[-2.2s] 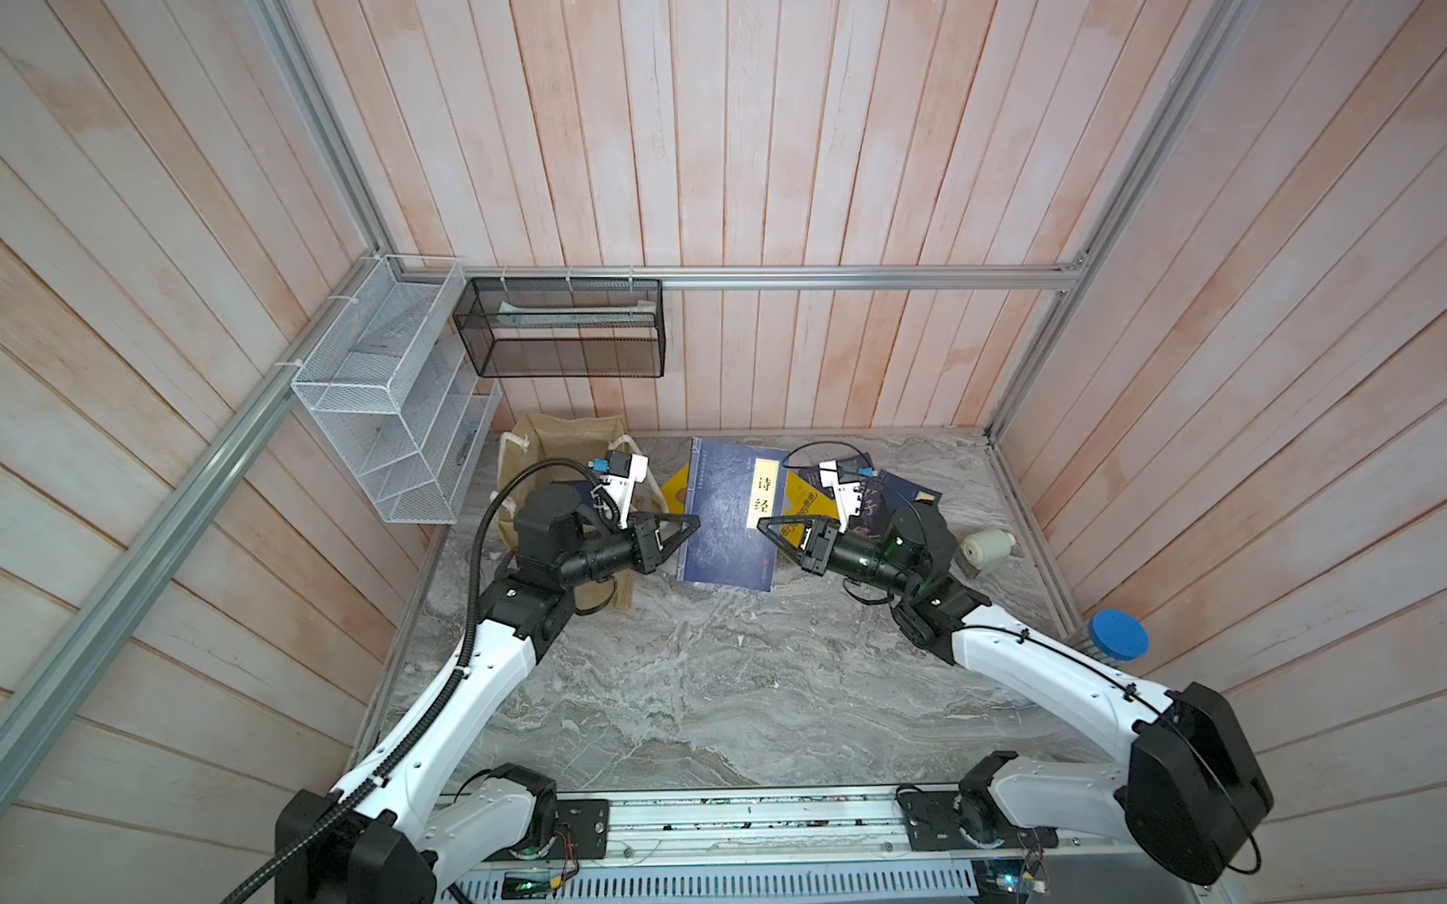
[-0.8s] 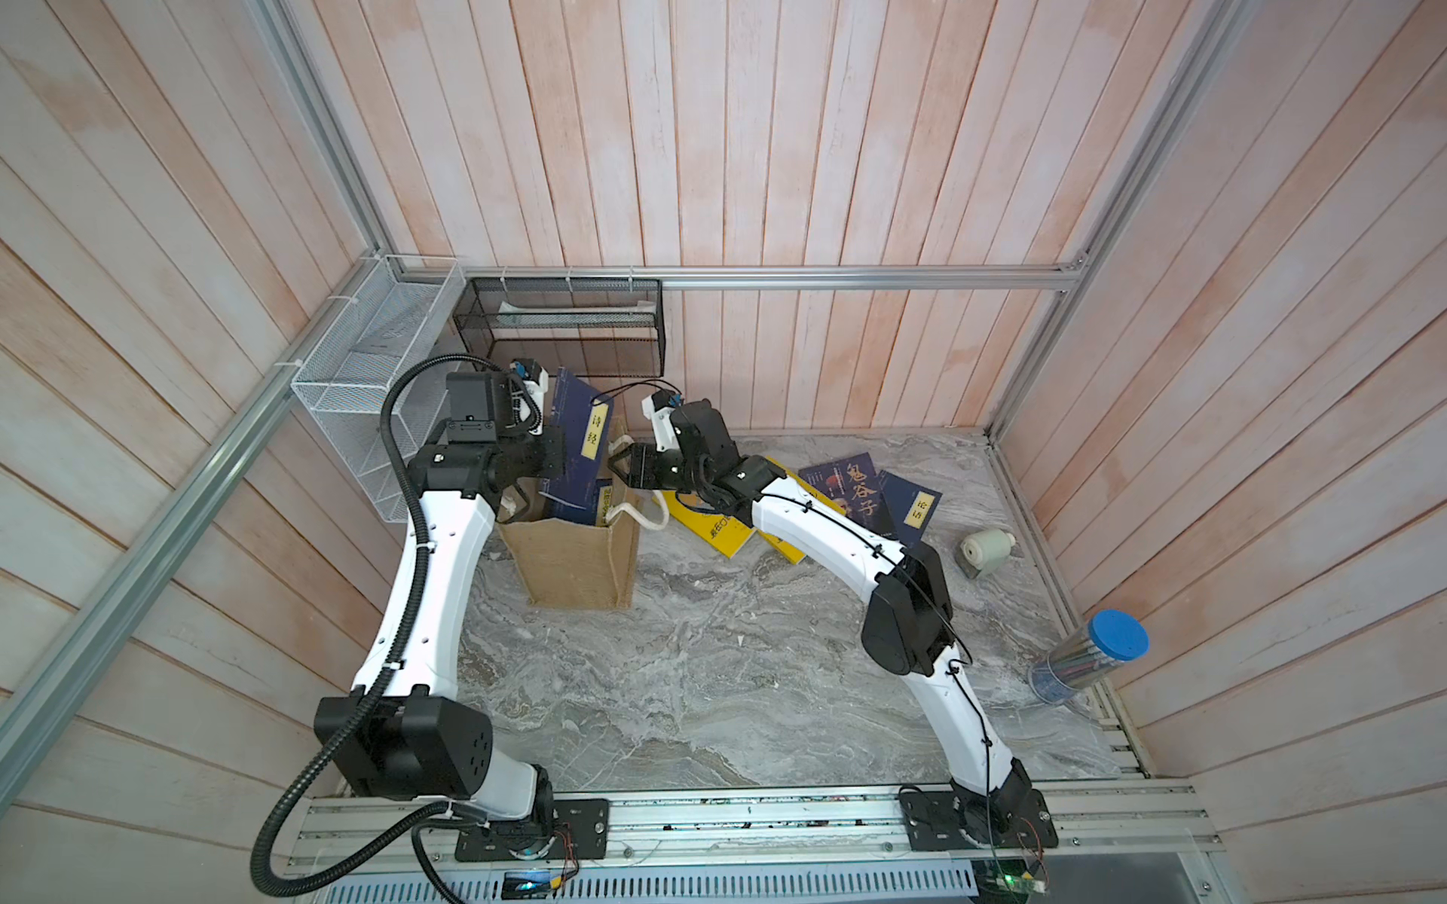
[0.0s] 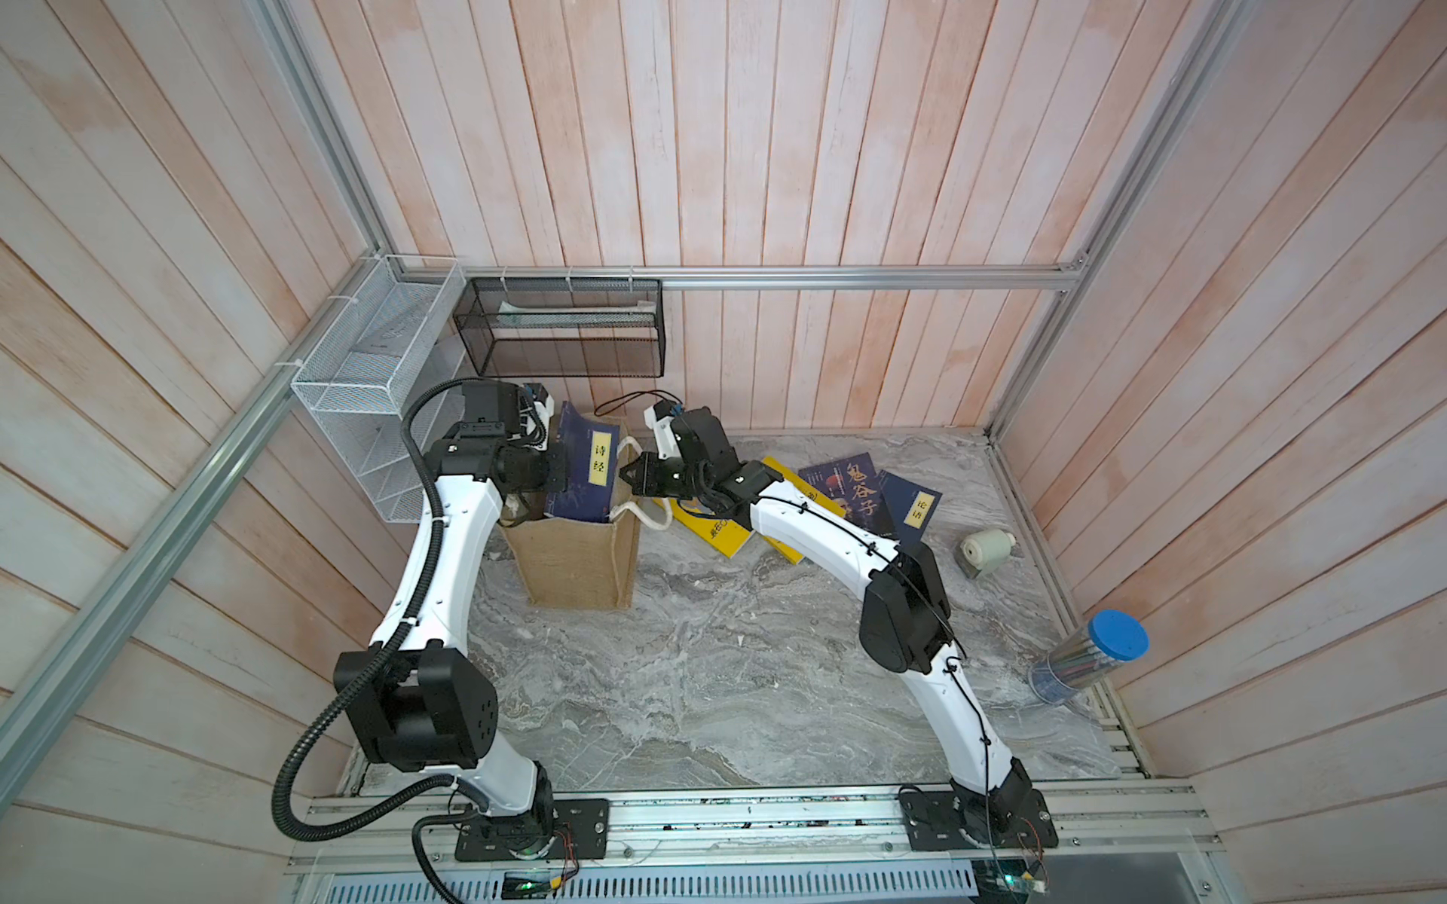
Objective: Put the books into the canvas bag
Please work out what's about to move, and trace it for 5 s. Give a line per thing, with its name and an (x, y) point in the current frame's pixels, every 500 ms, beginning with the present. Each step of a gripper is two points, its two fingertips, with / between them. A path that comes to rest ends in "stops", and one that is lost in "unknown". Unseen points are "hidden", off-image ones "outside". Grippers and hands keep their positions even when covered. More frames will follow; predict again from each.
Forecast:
blue book with yellow title label: (583, 468) (583, 483) (577, 490) (574, 497) (574, 508) hidden (574, 508) (574, 508) (572, 508) (566, 511) (563, 517)
robot's left gripper: (559, 469)/(563, 469) (558, 485)/(563, 485) (555, 495)/(559, 495) (569, 504)/(573, 504) (539, 478)/(566, 477) (616, 468)/(641, 470) (720, 526)/(740, 528) (730, 547)/(754, 546) (693, 529)/(718, 523) (691, 531)/(713, 522) (705, 570)/(726, 561)
robot's right gripper: (620, 473)/(620, 473) (618, 473)/(619, 473) (617, 474)/(618, 474) (618, 473)/(618, 473) (623, 467)/(628, 467) (657, 476)/(669, 476) (758, 475)/(771, 477) (757, 480)/(774, 482) (746, 479)/(761, 481) (740, 504)/(746, 504) (746, 568)/(750, 568)

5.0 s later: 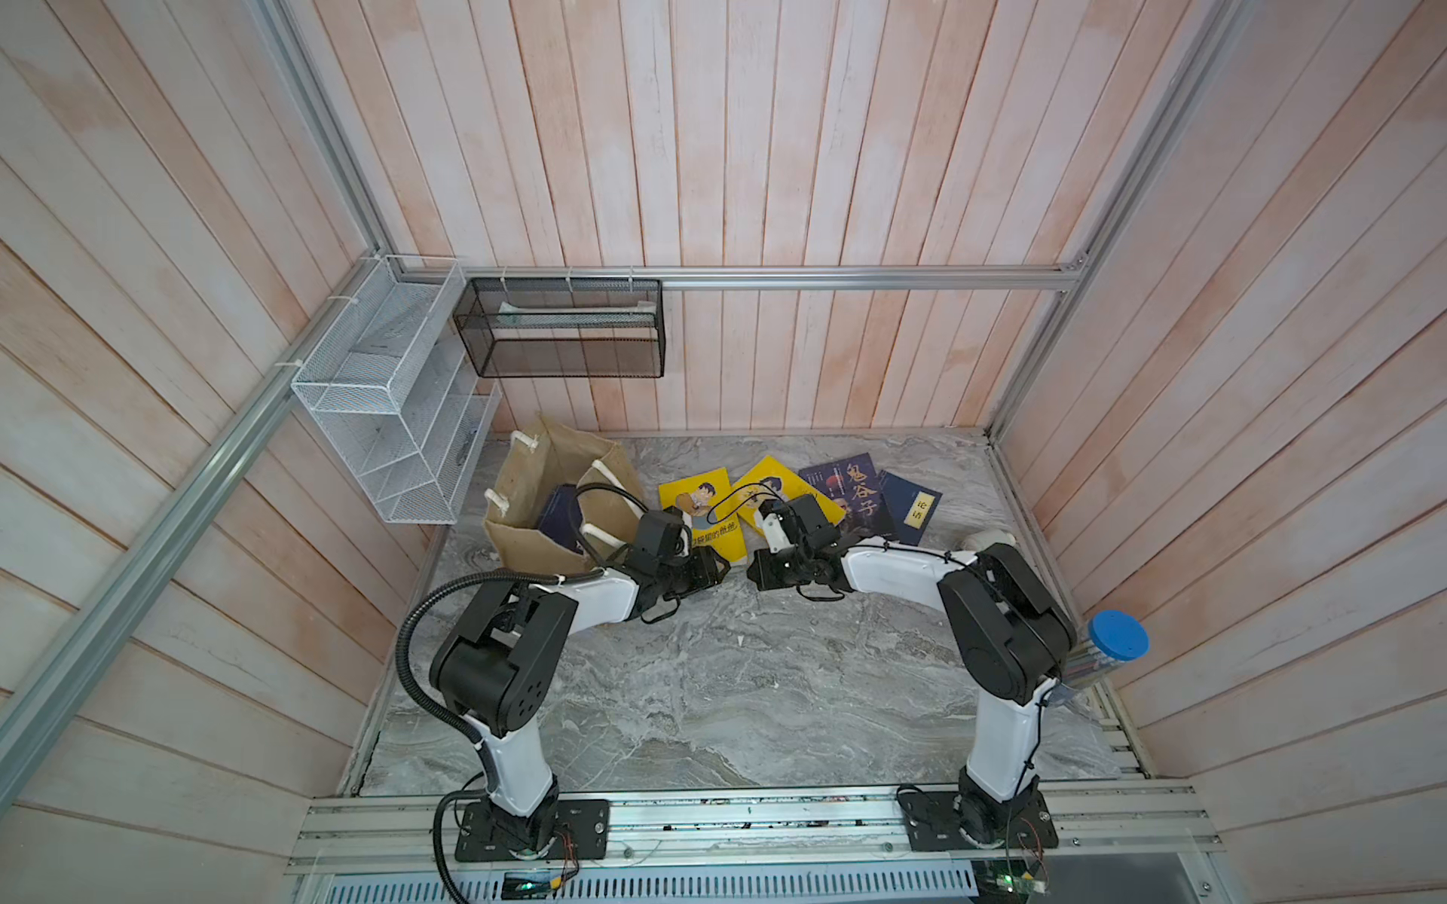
yellow picture book: (703, 518) (703, 518) (703, 518) (703, 520) (705, 523) (716, 535) (731, 557) (723, 551) (727, 504) (744, 490) (744, 490)
robot's left gripper: (706, 574)/(728, 565) (713, 610)/(736, 602) (694, 603)/(717, 594) (679, 554)/(703, 544) (671, 547)/(693, 535) (682, 569)/(694, 561) (711, 576)/(721, 568) (705, 582)/(709, 579) (705, 536)/(709, 536) (716, 526)/(718, 527) (711, 526)/(713, 526)
robot's right gripper: (748, 573)/(752, 572) (763, 636)/(768, 635) (776, 603)/(787, 605) (739, 533)/(756, 536) (737, 536)/(744, 537) (755, 563)/(755, 563) (754, 608)/(754, 608) (762, 589)/(772, 590) (774, 513)/(797, 514) (773, 490)/(784, 493) (772, 491)/(773, 491)

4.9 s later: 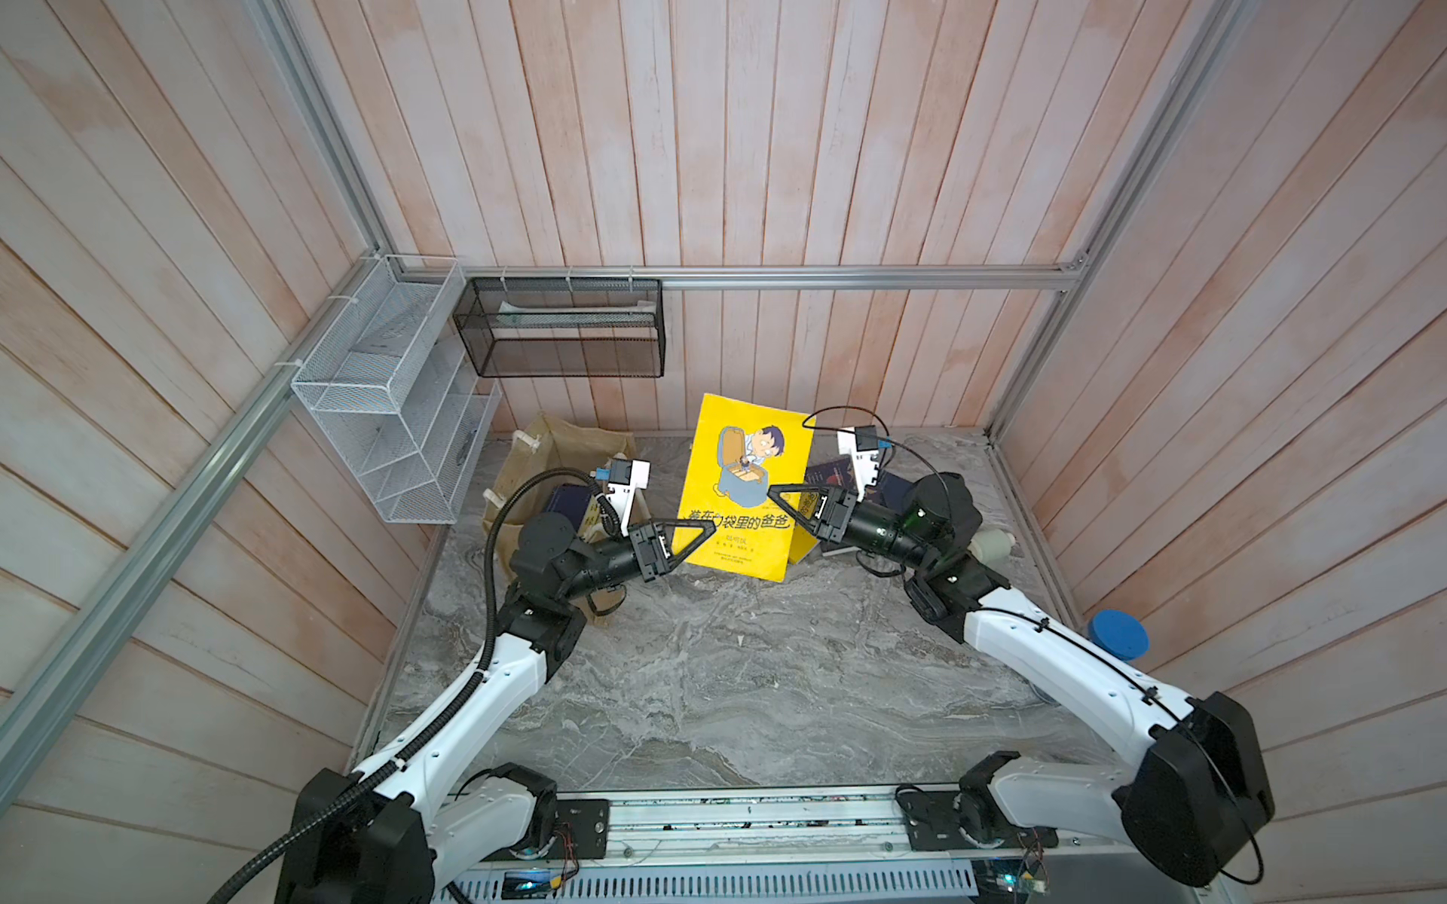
yellow picture book: (746, 488) (738, 499) (703, 480) (617, 429) (557, 429) (561, 469) (570, 483) (582, 497) stops
robot's left gripper: (712, 526)/(714, 526) (696, 501)/(702, 500) (688, 489)/(690, 489) (572, 410)/(578, 410) (525, 416)/(533, 416) (540, 465)/(548, 465) (548, 478)/(556, 478) (568, 484)/(574, 485) (584, 500)/(590, 500) (571, 489)/(583, 490) (545, 459)/(568, 462)
robot's right gripper: (771, 490)/(772, 490) (768, 500)/(770, 500) (753, 500)/(755, 499) (698, 460)/(713, 462) (589, 463)/(613, 464) (609, 511)/(619, 511) (619, 503)/(620, 503) stops

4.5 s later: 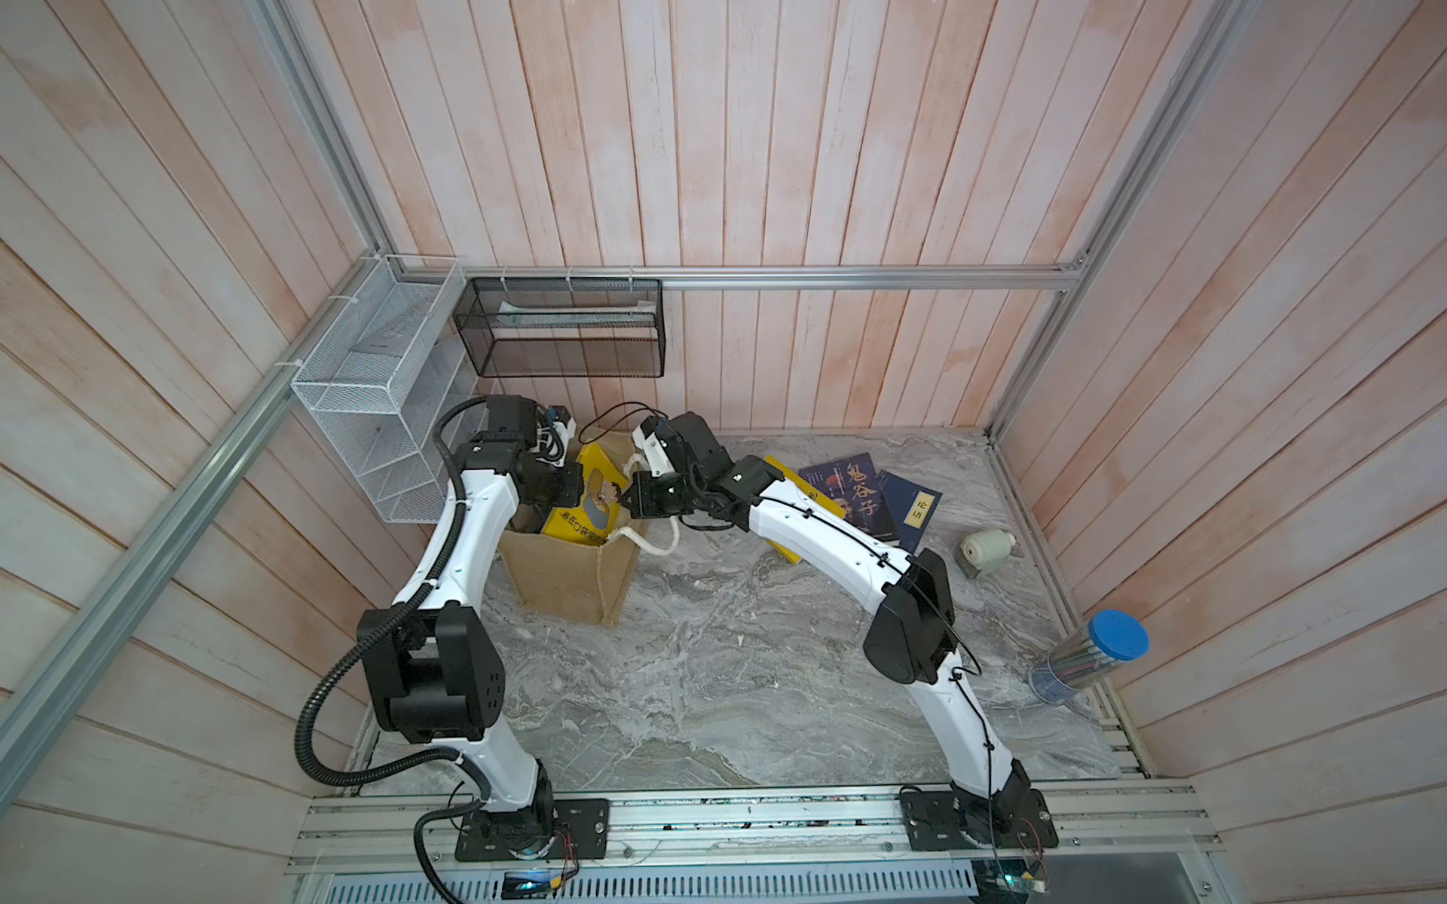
yellow picture book: (782, 508) (782, 508) (782, 508) (782, 508) (782, 508) (782, 508) (775, 512) (764, 527) (751, 556) (740, 570) (737, 534)
robot's left gripper: (571, 489)/(583, 490) (545, 459)/(568, 461) (568, 447)/(592, 448) (704, 492)/(725, 495) (741, 524)/(760, 522) (742, 531)/(762, 525) (738, 532)/(756, 524) (734, 552)/(750, 543) (729, 617)/(740, 610) (724, 597)/(728, 595) (719, 568)/(722, 570)
robot's right gripper: (621, 500)/(622, 500) (620, 498)/(623, 498) (635, 462)/(650, 461) (781, 478)/(804, 482) (825, 466)/(849, 472) (811, 467)/(834, 471) (800, 489)/(821, 493) (785, 536)/(796, 537) (772, 596)/(782, 596) (774, 566)/(797, 563) (772, 544)/(798, 537)

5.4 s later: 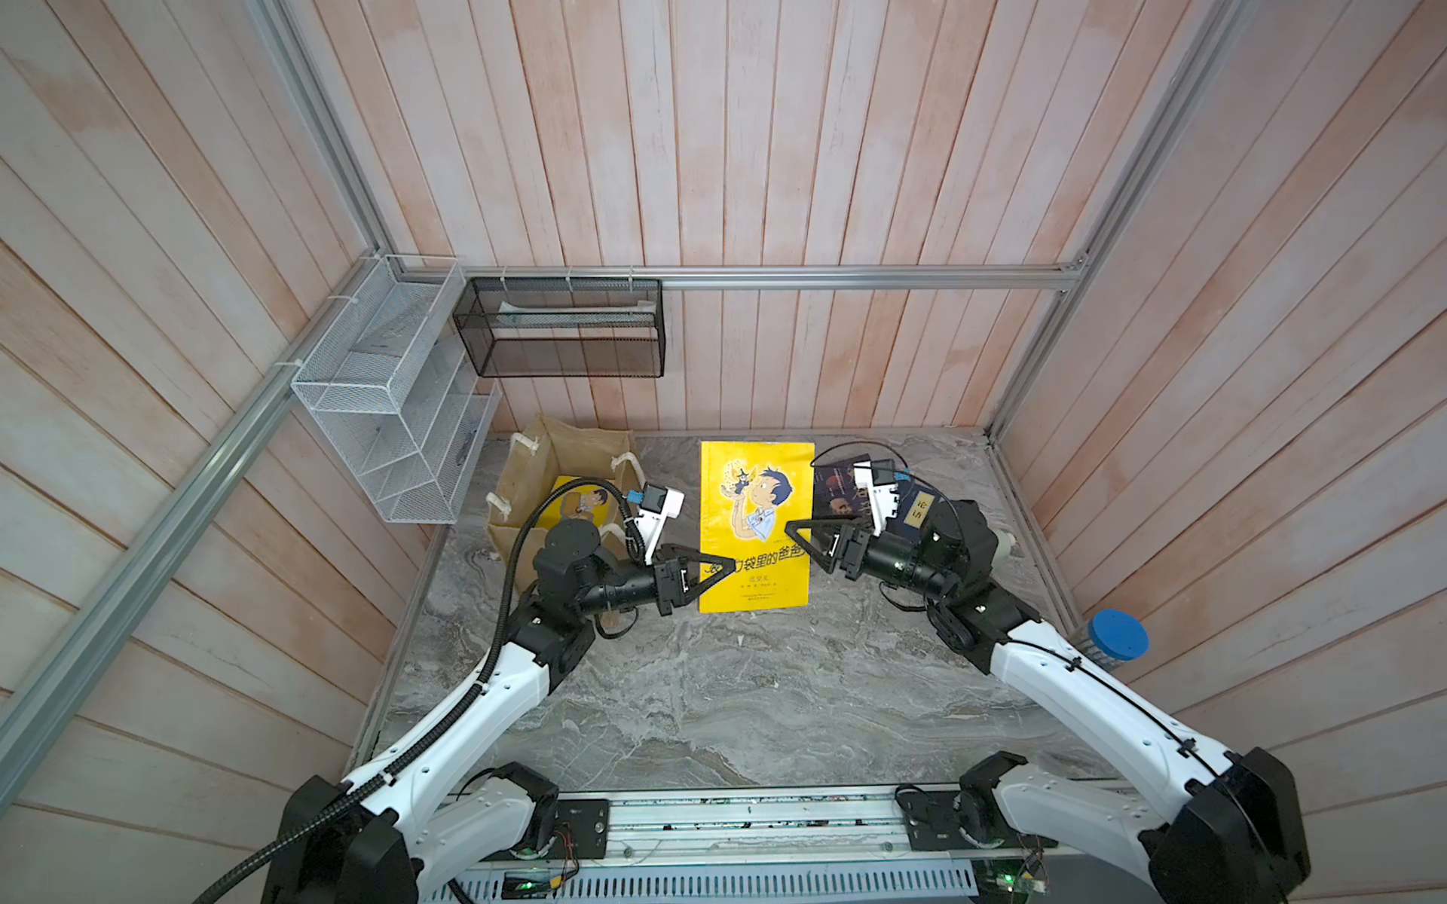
yellow picture book: (755, 527) (757, 527) (757, 524) (746, 518) (644, 450) (592, 447) (585, 461) (584, 477) (583, 489) stops
robot's left gripper: (731, 562)/(733, 564) (731, 560)/(733, 562) (729, 530)/(735, 533) (714, 516)/(716, 516) (621, 442)/(629, 443) (568, 444)/(577, 445) (563, 453)/(571, 454) (566, 482)/(573, 483) (576, 494)/(583, 495) (577, 494)/(584, 494) (565, 494)/(574, 494)
robot's right gripper: (788, 526)/(802, 521) (792, 532)/(793, 530) (795, 533)/(796, 531) (779, 532)/(785, 528) (720, 510)/(734, 507) (652, 471)/(675, 471) (605, 480)/(630, 481) (612, 501)/(612, 501) stops

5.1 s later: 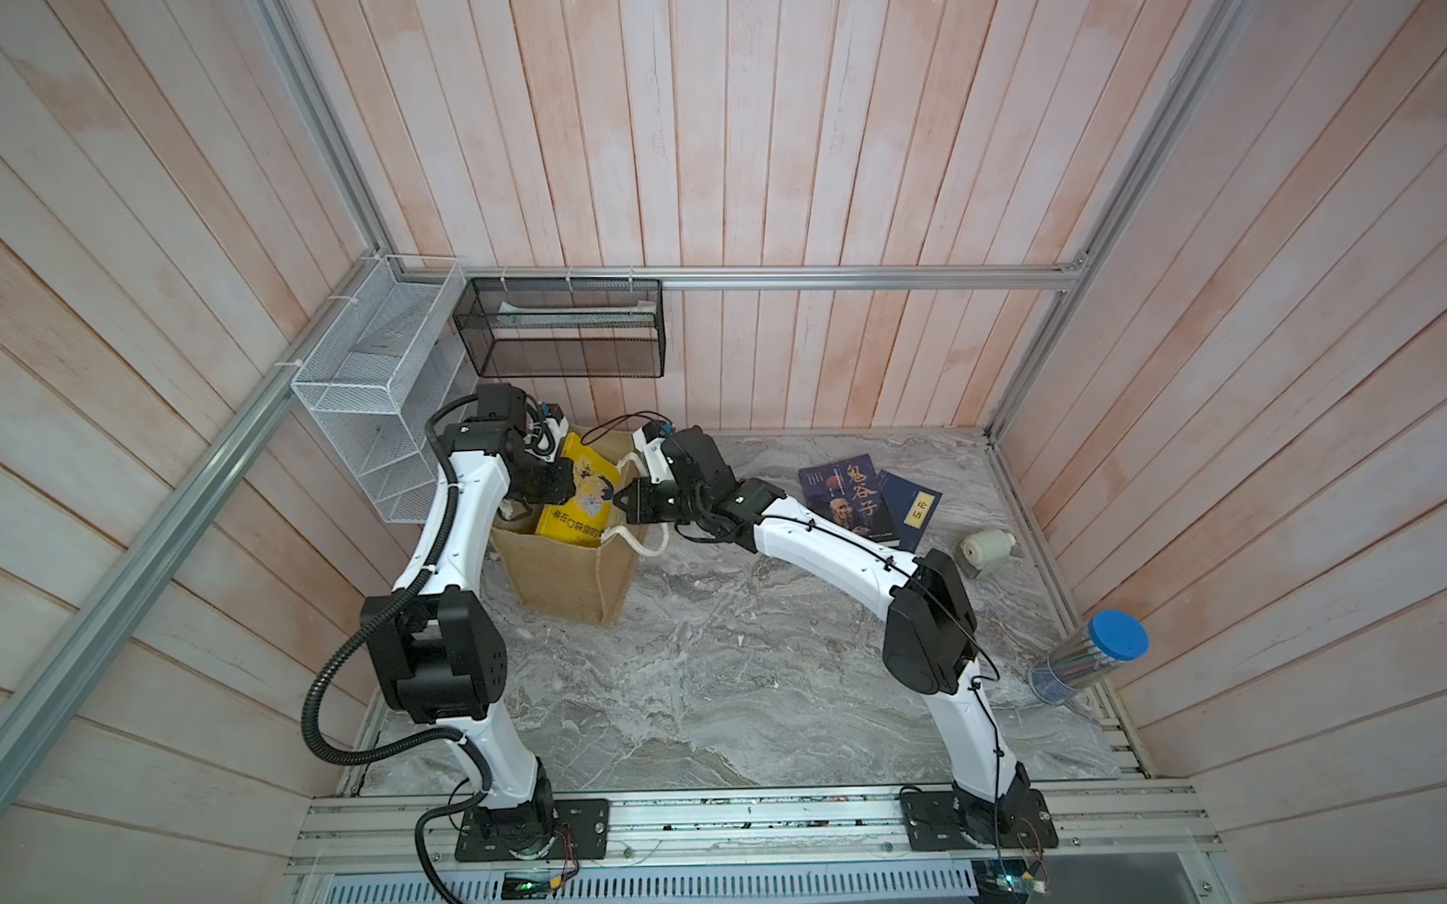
dark purple illustrated book: (848, 502) (848, 502) (848, 502) (848, 502) (848, 502) (848, 502) (845, 502) (841, 503) (837, 504) (806, 528) (781, 539)
robot's left gripper: (561, 491)/(575, 492) (535, 462)/(562, 464) (530, 444)/(560, 445) (613, 459)/(640, 462) (712, 488)/(737, 493) (776, 532)/(800, 536) (793, 545)/(814, 544) (803, 536)/(825, 530) (812, 543)/(830, 532) (791, 562)/(802, 554) (769, 570)/(773, 568)
robot's right gripper: (613, 499)/(613, 499) (613, 500)/(613, 500) (609, 484)/(620, 483) (655, 465)/(672, 465) (777, 483)/(795, 487) (879, 511)/(900, 521) (887, 515)/(909, 525) (875, 513)/(896, 522) (869, 521)/(880, 526) (837, 549)/(845, 551) (810, 564)/(829, 569)

